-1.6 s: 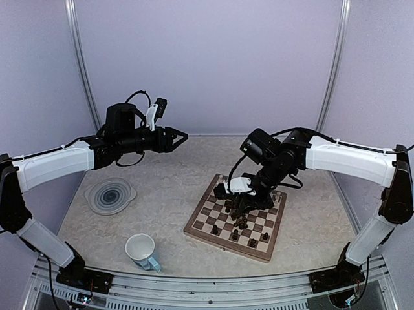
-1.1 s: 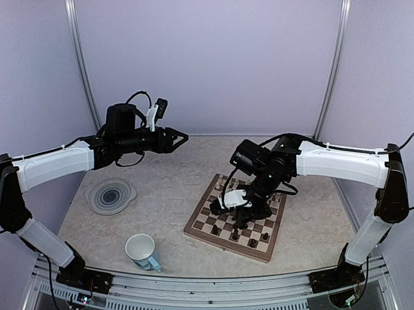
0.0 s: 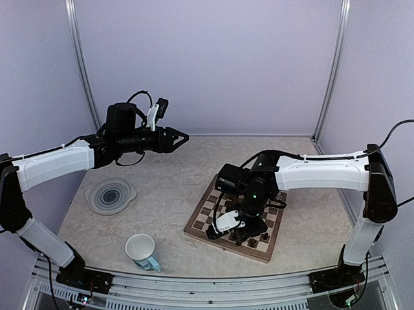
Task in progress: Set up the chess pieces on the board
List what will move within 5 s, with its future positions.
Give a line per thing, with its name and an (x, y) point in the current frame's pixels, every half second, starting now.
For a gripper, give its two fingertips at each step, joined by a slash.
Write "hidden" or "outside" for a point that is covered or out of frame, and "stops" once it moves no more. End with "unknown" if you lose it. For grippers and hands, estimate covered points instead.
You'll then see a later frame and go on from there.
robot's left gripper: (177, 136)/(188, 137) (178, 138)/(188, 139) (179, 139)/(189, 141) (180, 140)/(190, 141) (181, 141)/(191, 142) (201, 156)/(213, 162) (222, 199)/(229, 208) (228, 217)/(231, 229) (228, 221)/(231, 231) (230, 219)/(233, 229) (233, 218)/(236, 225)
robot's right gripper: (241, 241)/(239, 238) (239, 241)/(238, 238) (237, 238)/(236, 235) (237, 237)/(234, 231) (237, 237)/(231, 224) (248, 197)/(245, 185) (286, 174)/(288, 165) stops

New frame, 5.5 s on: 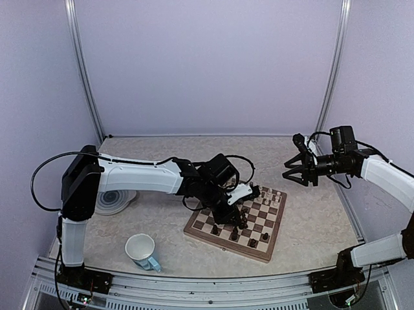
dark chess piece: (237, 223) (230, 224) (231, 225) (232, 225) (232, 225) (225, 228) (219, 230) stops
robot's left gripper: (238, 219)/(240, 224) (236, 213)/(237, 215) (230, 209)/(233, 214) (227, 207)/(232, 215) (229, 213)/(236, 220) (222, 215)/(228, 222) (216, 209)/(223, 217) (191, 162)/(201, 167) (181, 159)/(192, 162) stops
robot's right gripper: (284, 175)/(286, 165) (284, 175)/(286, 166) (283, 176)/(285, 167) (283, 177)/(285, 167) (283, 177)/(285, 168) (283, 178)/(285, 169) (270, 192)/(270, 182) (246, 231)/(241, 218) (236, 237)/(231, 227) (233, 239)/(230, 233) (235, 241)/(230, 230)

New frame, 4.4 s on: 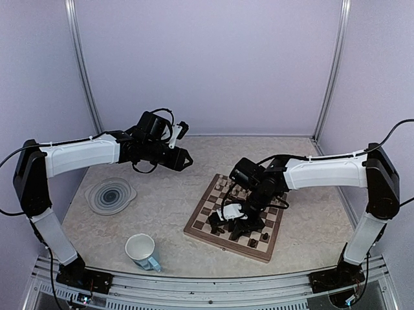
robot's left gripper: (181, 159)/(192, 163) (182, 160)/(193, 164) (204, 192)/(212, 203) (221, 212)/(225, 225) (220, 222)/(223, 235) (222, 221)/(224, 230) (221, 216)/(223, 222) (220, 206)/(226, 215) (211, 201)/(217, 206) (195, 212)/(203, 218) (192, 215)/(200, 221)
robot's right gripper: (233, 238)/(230, 232) (234, 240)/(230, 231) (245, 214)/(241, 200) (275, 195)/(274, 181) (275, 197)/(274, 183) (274, 197)/(274, 183) (274, 199)/(273, 185) (271, 203)/(269, 190) (251, 231)/(247, 217) (240, 238)/(234, 226) (230, 233)/(229, 231)

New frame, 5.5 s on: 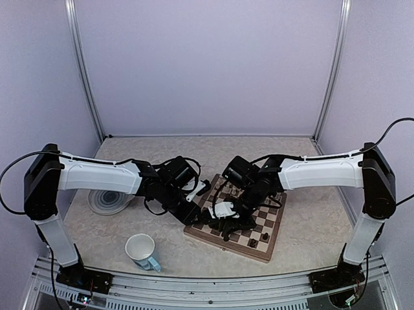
robot's left gripper: (192, 216)/(200, 222) (192, 216)/(200, 222) (198, 220)/(206, 226) (203, 222)/(210, 228) (206, 224)/(212, 229) (208, 223)/(213, 227) (208, 220)/(212, 224) (202, 220)/(208, 225) (203, 218)/(210, 224) (206, 221)/(213, 227) (207, 221)/(214, 227)
robot's right gripper: (223, 235)/(222, 233) (222, 232)/(220, 229) (223, 227)/(219, 217) (235, 211)/(232, 200) (238, 208)/(235, 198) (237, 209)/(234, 198) (236, 211)/(234, 201) (231, 220)/(229, 212) stops

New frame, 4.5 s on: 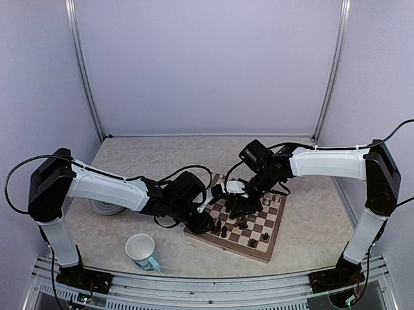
slender dark chess piece: (215, 228) (215, 226) (215, 224) (216, 221) hidden hidden hidden hidden hidden (201, 206) (185, 185)
robot's left gripper: (207, 222)/(214, 228) (206, 221)/(214, 226) (199, 214)/(207, 219) (209, 222)/(217, 227) (210, 222)/(214, 225) (206, 218)/(213, 223) (207, 218)/(213, 224) (210, 218)/(215, 224) (212, 219)/(214, 222) (188, 207)/(191, 209) (176, 186)/(179, 188)
robot's right gripper: (231, 217)/(229, 208) (232, 217)/(229, 209) (231, 217)/(229, 209) (232, 218)/(230, 210) (232, 218)/(230, 209) (232, 218)/(230, 210) (234, 217)/(232, 209) (239, 215)/(237, 206) (238, 216)/(236, 208) (230, 218)/(229, 211) (221, 223)/(220, 219)

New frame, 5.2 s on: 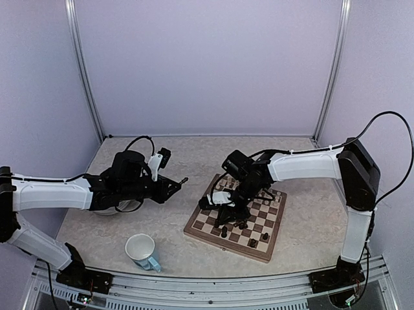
slender dark chess piece: (183, 181) (184, 182) (184, 183) (185, 185) (186, 185) (187, 186) (196, 182) (210, 175) (216, 174) (222, 177) (235, 180)
robot's left gripper: (176, 185)/(179, 186) (177, 185)/(180, 187) (178, 187)/(181, 188) (178, 188)/(181, 189) (178, 189)/(182, 190) (179, 189)/(182, 191) (189, 184)/(192, 186) (209, 176)/(212, 178) (211, 177)/(214, 179) (205, 172)/(217, 180) (178, 130)/(199, 127)
robot's right gripper: (221, 224)/(219, 221) (221, 228)/(218, 222) (219, 228)/(216, 222) (217, 229)/(216, 226) (218, 231)/(216, 226) (215, 224)/(212, 217) (224, 177)/(224, 167) (221, 170)/(218, 164) (221, 173)/(219, 170) (220, 172)/(220, 171) (242, 184)/(242, 182)

